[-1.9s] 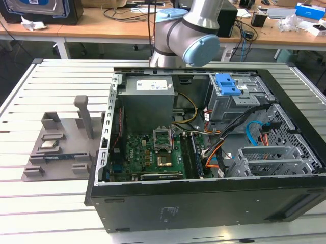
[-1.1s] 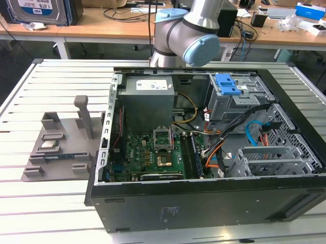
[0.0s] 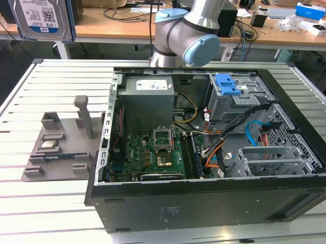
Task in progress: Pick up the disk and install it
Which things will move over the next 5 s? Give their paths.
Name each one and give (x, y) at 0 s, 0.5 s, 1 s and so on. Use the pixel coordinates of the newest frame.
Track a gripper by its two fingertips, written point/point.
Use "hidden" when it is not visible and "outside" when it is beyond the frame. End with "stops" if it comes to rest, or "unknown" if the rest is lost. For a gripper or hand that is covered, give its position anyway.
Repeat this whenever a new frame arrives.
hard disk in blue caddy: (42, 14) (43, 17) (44, 19) (44, 22) (44, 24) (43, 25) (51, 25) (58, 24) (64, 26) (66, 27) (69, 29)
gripper: outside outside outside outside/(31, 3) (34, 1)/(30, 6) (34, 1)/(30, 6) (40, 1)/(36, 6) (48, 1)/(44, 6) (56, 2)/(53, 7) (60, 5)/(57, 10) (62, 6)/(59, 12)

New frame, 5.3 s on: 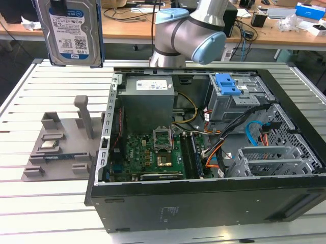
hard disk in blue caddy: (71, 30) (75, 33) (83, 38) (87, 41) (90, 43) (93, 46) (96, 49) (99, 52) (103, 55) (107, 58) (111, 61)
gripper: (65, 8)/(62, 13) (68, 10)/(65, 16) (78, 17)/(76, 23) (82, 20)/(79, 26) (84, 22)/(82, 29) (88, 25)/(86, 32) (91, 27)/(89, 35) (95, 30)/(93, 38) (100, 34)/(98, 42) (102, 36)/(101, 44) (105, 38)/(104, 46)

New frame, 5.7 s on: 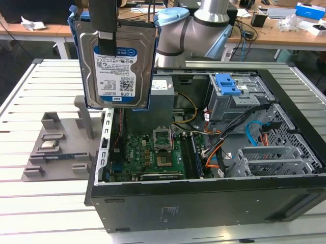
hard disk in blue caddy: (116, 65) (121, 68) (126, 71) (131, 74) (136, 77) (142, 80) (149, 82) (155, 84) (162, 87) (168, 89) (175, 91)
gripper: (111, 42)/(110, 51) (115, 44)/(114, 54) (120, 47)/(119, 57) (124, 50)/(124, 60) (130, 54)/(130, 64) (136, 56)/(137, 67) (141, 58)/(142, 70) (146, 60)/(148, 72) (153, 62)/(155, 74) (162, 64)/(164, 76) (168, 66)/(171, 78)

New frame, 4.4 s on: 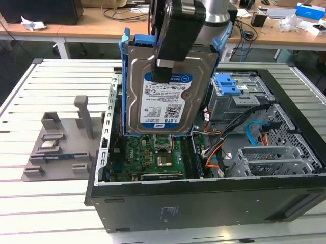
hard disk in blue caddy: (167, 88) (174, 90) (181, 92) (189, 94) (197, 95) (206, 96) (216, 96) (227, 97) (238, 97) (248, 96) (256, 97)
gripper: (159, 64)/(162, 76) (167, 66)/(170, 78) (173, 67)/(176, 79) (180, 68)/(184, 81) (188, 69)/(193, 82) (198, 70)/(203, 83) (207, 71)/(213, 84) (218, 71)/(224, 84) (230, 71)/(237, 84) (240, 71)/(248, 84) (249, 71)/(257, 84)

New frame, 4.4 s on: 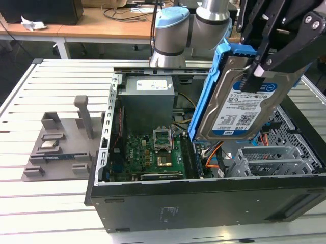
hard disk in blue caddy: (247, 96) (255, 96) (263, 97) (273, 97) (280, 97) (288, 98) (292, 101) (295, 105) (298, 109) (298, 112) (299, 114)
gripper: (238, 71)/(245, 84) (246, 71)/(255, 84) (256, 71)/(265, 84) (265, 71)/(275, 84) (275, 71)/(286, 83) (284, 72)/(294, 85) (288, 76)/(299, 89) (294, 82)/(305, 94) (296, 85)/(307, 97) (297, 87)/(308, 99) (298, 90)/(309, 103)

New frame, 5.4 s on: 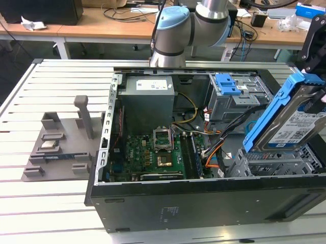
hard disk in blue caddy: (299, 116) (300, 118) (302, 119) (301, 119) (301, 119) (301, 119) (299, 122) (295, 126) (291, 131) (287, 135) (285, 138)
gripper: (299, 93)/(310, 106) (302, 97)/(313, 109) (304, 97)/(314, 109) (304, 97)/(314, 109) (304, 97)/(314, 109) (304, 97)/(314, 109) (303, 98)/(313, 110) (300, 102)/(309, 114) (295, 108)/(304, 120) (291, 114)/(300, 126) (288, 119)/(296, 131)

